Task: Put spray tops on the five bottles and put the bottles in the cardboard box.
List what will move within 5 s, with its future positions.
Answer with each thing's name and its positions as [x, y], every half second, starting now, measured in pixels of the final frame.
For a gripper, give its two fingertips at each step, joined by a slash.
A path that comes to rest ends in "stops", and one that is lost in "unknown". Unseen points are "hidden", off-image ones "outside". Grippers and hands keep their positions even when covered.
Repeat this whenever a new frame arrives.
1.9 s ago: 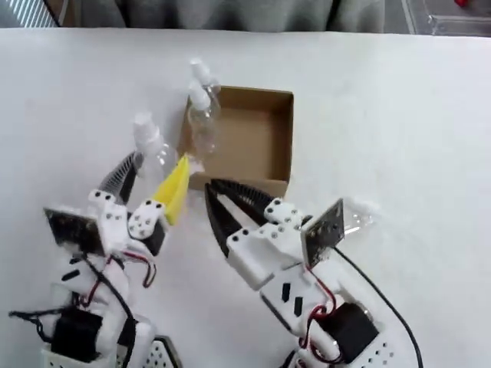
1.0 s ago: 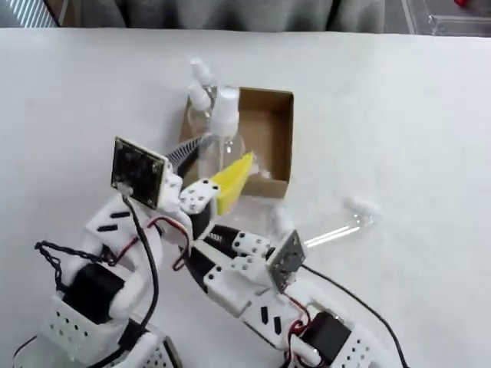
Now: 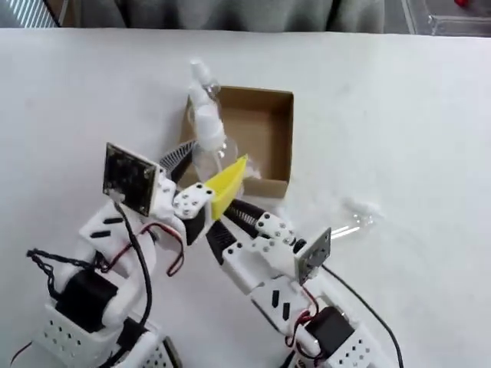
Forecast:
clear bottle with spray top: [215, 153] [178, 134] [184, 119] [193, 117] [192, 117] [192, 118] [193, 119] [196, 127] [196, 129] [198, 133] [198, 141]
left gripper: [198, 140]/[247, 156] [163, 123]/[209, 127] [169, 113]/[208, 113] [180, 110]/[217, 113] [178, 112]/[216, 115] [179, 114]/[215, 116] [180, 115]/[216, 117] [182, 125]/[217, 127] [183, 128]/[217, 130] [183, 130]/[220, 134] [182, 132]/[225, 137]
right gripper: [197, 199]/[203, 195] [203, 207]/[207, 204] stops

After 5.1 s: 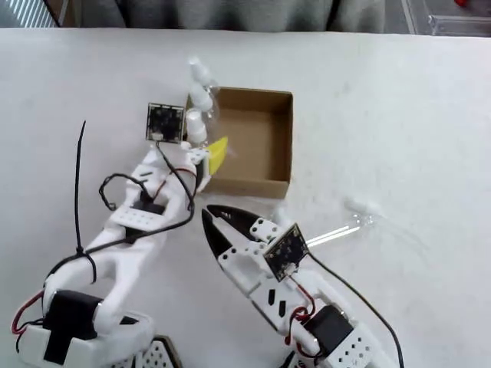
left gripper: [181, 132]/[227, 137] [181, 132]/[228, 137] [180, 136]/[227, 142] [178, 139]/[225, 145] [169, 154]/[215, 160] [158, 185]/[205, 194] [141, 216]/[188, 220] [133, 223]/[162, 223] [131, 226]/[141, 227] [130, 228]/[137, 228] [125, 229]/[132, 230]
right gripper: [203, 209]/[207, 205] [203, 209]/[207, 205] [203, 209]/[207, 205] [203, 208]/[208, 205] [207, 205]/[212, 202] [209, 207]/[214, 204] [211, 213]/[216, 209] [217, 210]/[222, 207] [220, 207]/[225, 204] [228, 221]/[232, 218] [247, 226]/[252, 222]

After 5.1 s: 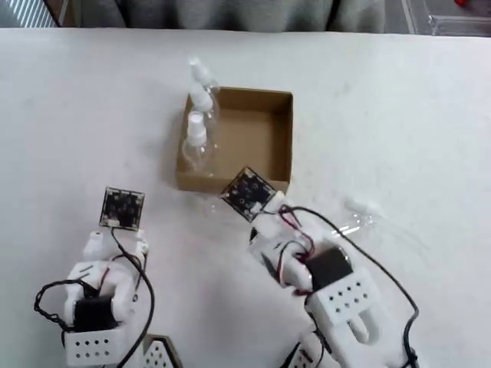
left gripper: [124, 229]/[130, 230] [124, 229]/[130, 230] [123, 229]/[129, 230] [122, 230]/[128, 231] [120, 230]/[127, 231] [120, 230]/[127, 231] [120, 230]/[127, 231] [120, 230]/[127, 231] [120, 232]/[126, 232] [123, 236]/[135, 236] [134, 243]/[158, 240]
right gripper: [252, 227]/[257, 222] [266, 228]/[274, 222] [267, 229]/[280, 221] [269, 229]/[286, 220] [270, 230]/[292, 219] [278, 225]/[297, 217] [261, 224]/[275, 216] [213, 251]/[224, 239] [223, 247]/[235, 237] [248, 225]/[258, 217] [253, 220]/[263, 213]

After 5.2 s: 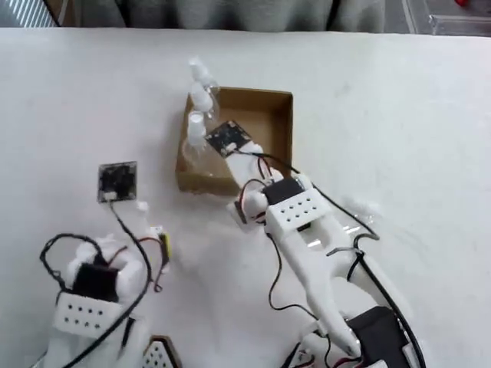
white spray top with tube: [189, 265] [186, 265] [183, 266] [169, 264] [147, 252] [151, 257] [149, 259] [143, 259] [138, 253] [135, 249] [136, 248]
left gripper: [138, 245]/[167, 242] [150, 249]/[180, 248] [163, 254]/[192, 253] [160, 252]/[188, 251] [135, 239]/[164, 236] [132, 237]/[182, 229] [132, 241]/[176, 235] [131, 245]/[163, 244] [122, 238]/[161, 239] [118, 234]/[160, 236] [120, 234]/[158, 238]

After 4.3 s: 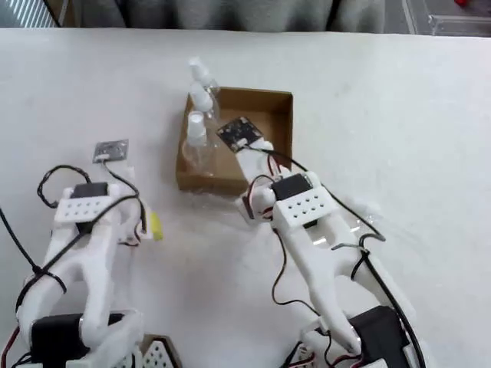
clear bottle without top: [227, 212] [227, 212] [227, 212] [227, 212] [227, 212] [227, 212] [227, 212] [227, 212] [226, 214] [227, 235] [262, 246]
white spray top with tube: [135, 249] [136, 248] [136, 247] [136, 246] [135, 243] [120, 239] [98, 235] stops
left gripper: [117, 234]/[160, 235] [119, 234]/[159, 237] [121, 234]/[157, 240] [123, 232]/[154, 239] [123, 229]/[150, 233] [109, 224]/[134, 224] [87, 221]/[112, 215] stops
right gripper: [262, 215]/[273, 208] [262, 215]/[273, 208] [262, 215]/[273, 208] [262, 215]/[273, 208] [262, 215]/[273, 208] [278, 212]/[289, 206] [282, 211]/[293, 205] [252, 225]/[261, 217] [242, 235]/[249, 222] [244, 253]/[256, 225] [270, 268]/[290, 240]

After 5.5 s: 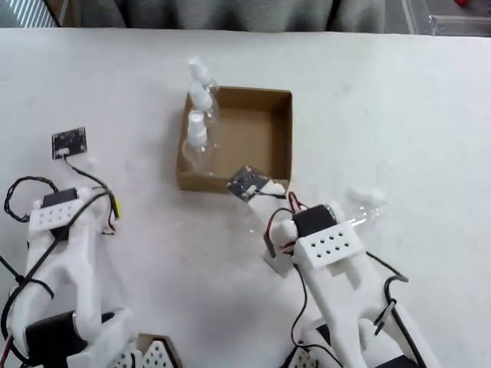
clear bottle without top: [275, 241] hidden hidden hidden hidden [276, 249] [293, 248] [305, 247] [304, 247] [300, 244] [296, 241]
clear bottle without top: [340, 227] [341, 225] [341, 225] [341, 225] [341, 225] [341, 225] [341, 224] [347, 222] [351, 221] stops
right gripper: [282, 265]/[302, 236] [263, 261]/[283, 232] [254, 257]/[275, 229] [244, 254]/[267, 227] [242, 251]/[265, 225] [246, 243]/[271, 220] [265, 228]/[295, 215] [278, 223]/[309, 213] [279, 224]/[309, 213] [274, 228]/[306, 217] [273, 230]/[305, 219]

